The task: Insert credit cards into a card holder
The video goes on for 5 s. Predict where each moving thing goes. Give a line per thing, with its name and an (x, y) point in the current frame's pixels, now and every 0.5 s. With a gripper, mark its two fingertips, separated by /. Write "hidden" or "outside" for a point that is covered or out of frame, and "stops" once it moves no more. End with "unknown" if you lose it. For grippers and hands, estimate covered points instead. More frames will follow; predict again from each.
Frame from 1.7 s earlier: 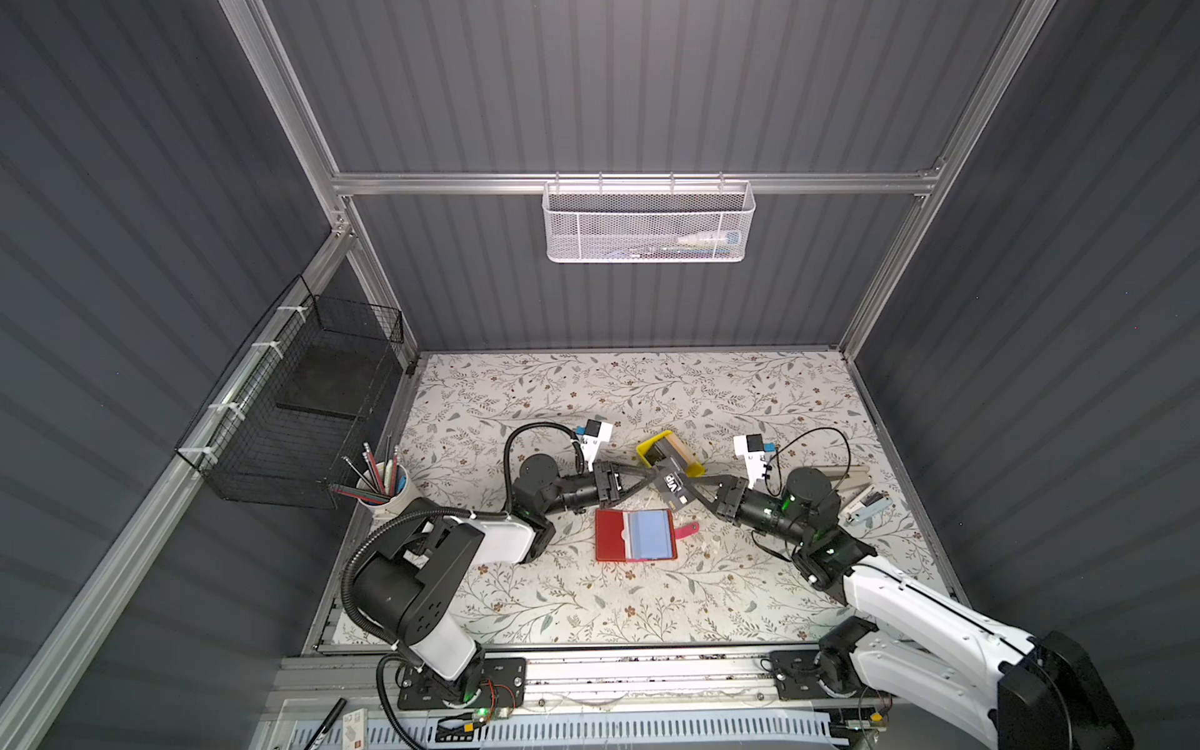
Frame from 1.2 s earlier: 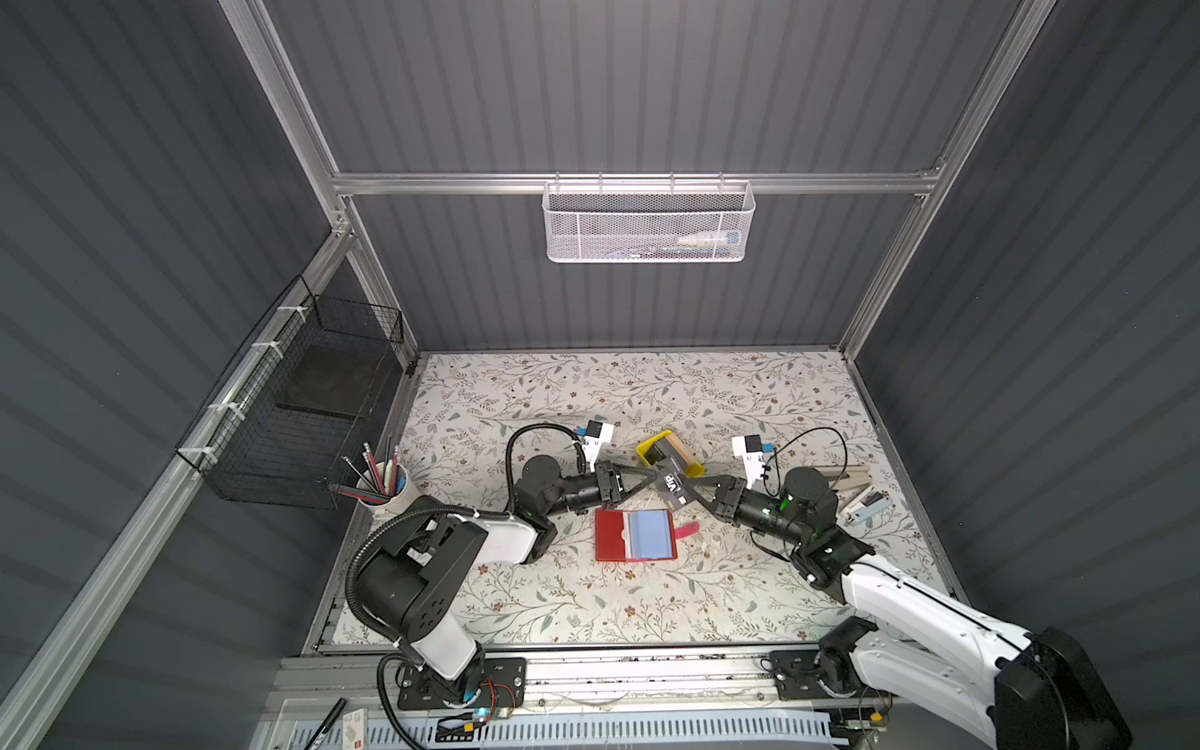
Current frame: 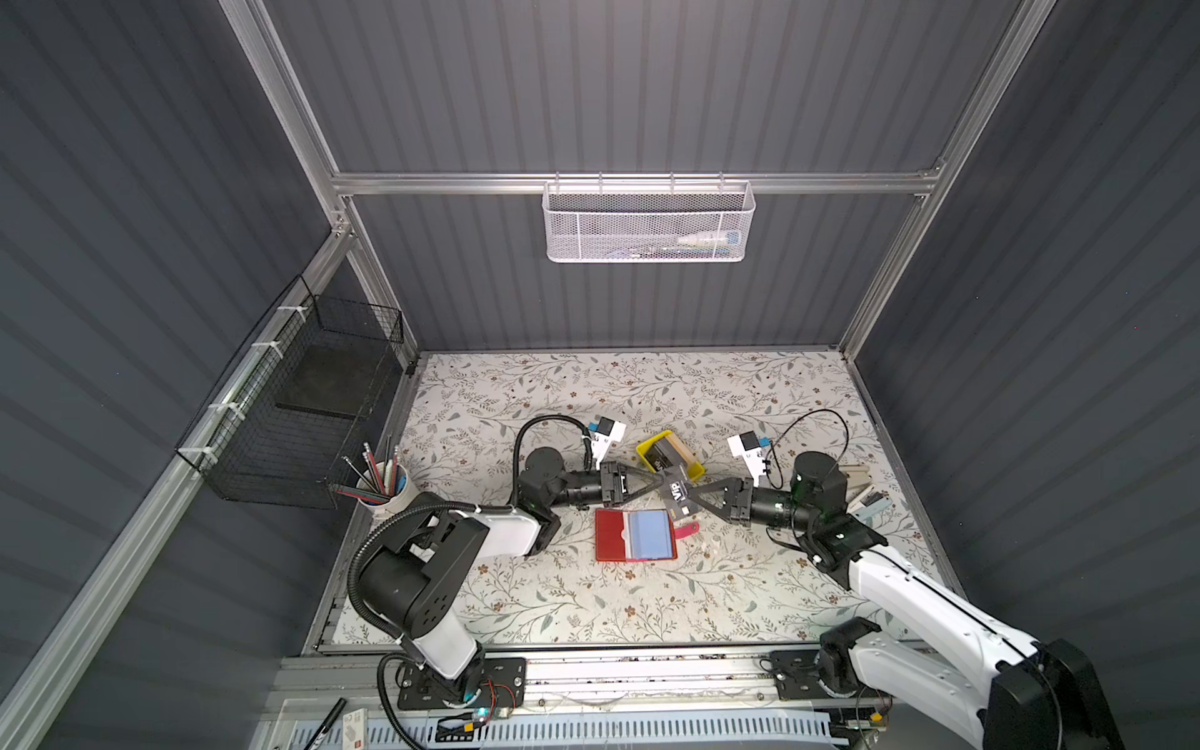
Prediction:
black VIP card: (677, 493) (680, 488) (681, 484) (675, 486) (675, 495) (650, 515) (633, 530) stops
left gripper: (664, 478)/(660, 486) (669, 479)/(666, 487) (672, 480)/(670, 487) (671, 484)/(671, 487) (671, 491)/(671, 495) (646, 510)/(646, 514) (629, 525)/(629, 529) stops
right gripper: (686, 487)/(688, 491) (690, 483)/(691, 487) (691, 480)/(693, 484) (684, 482)/(686, 487) (684, 489)/(688, 497) (678, 520)/(680, 528) (673, 546)/(675, 553) (668, 561)/(669, 568) (660, 562)/(664, 570) (669, 551)/(671, 559) (664, 551)/(666, 559)

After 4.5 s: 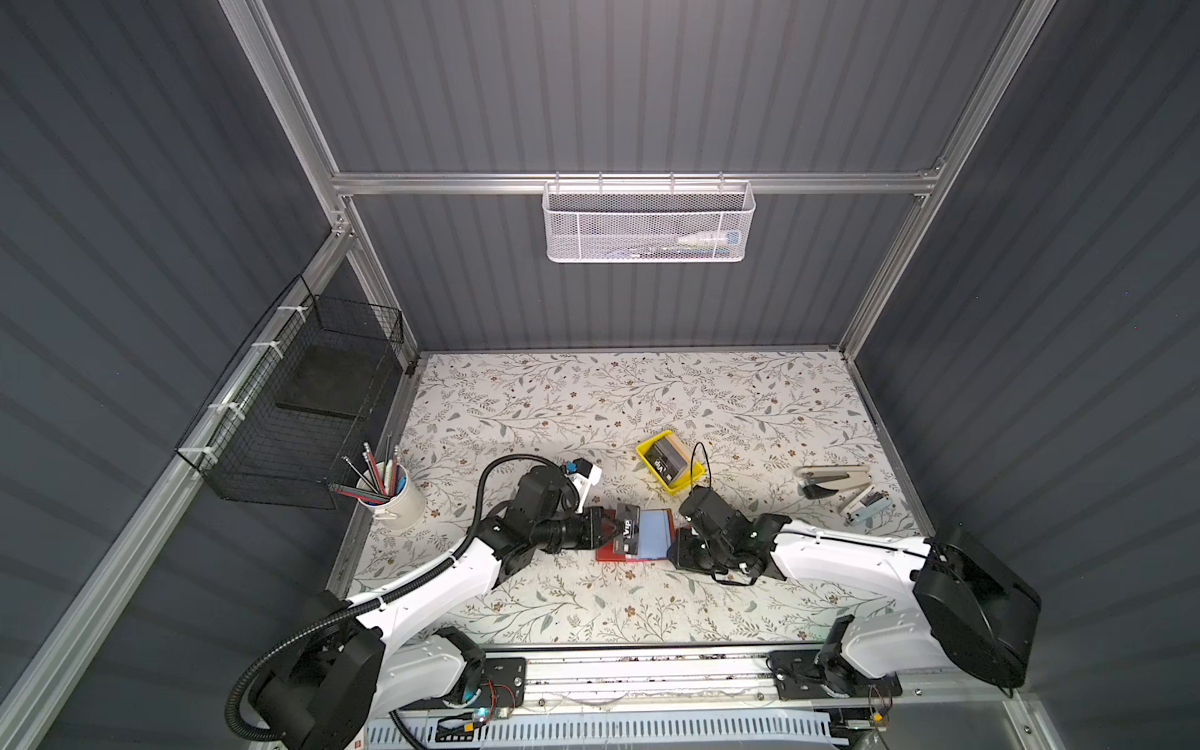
right gripper: (669, 551)/(671, 559) (664, 551)/(666, 559) (662, 538)/(664, 546) (660, 521)/(662, 527) (661, 523)/(663, 529) (661, 525)/(663, 531) stops

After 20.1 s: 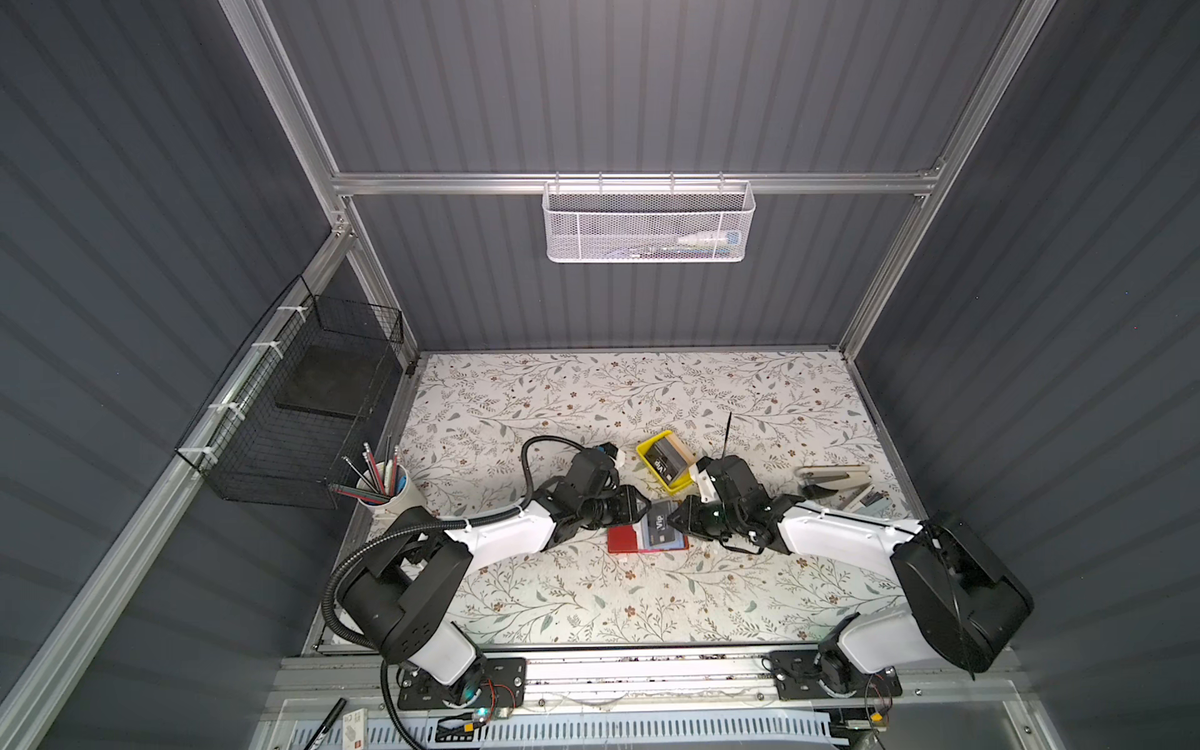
black VIP card: (662, 521) (662, 521) (660, 521) (647, 523) (635, 526) stops
left gripper: (651, 502)/(647, 510) (651, 497)/(647, 504) (647, 495)/(643, 502) (641, 497)/(637, 504) (635, 500)/(631, 507) (642, 493)/(638, 500) (653, 480)/(649, 487) (655, 474)/(651, 482) (654, 474)/(651, 482) (652, 471)/(648, 478) (645, 468)/(641, 475)
right gripper: (666, 517)/(668, 523) (666, 517)/(668, 523) (662, 517)/(664, 523) (647, 512)/(649, 517) (637, 511)/(639, 517) (656, 497)/(659, 504) (679, 460)/(682, 468) (680, 445)/(682, 452) (676, 448)/(678, 456) (672, 458)/(674, 465) (667, 463)/(669, 471)

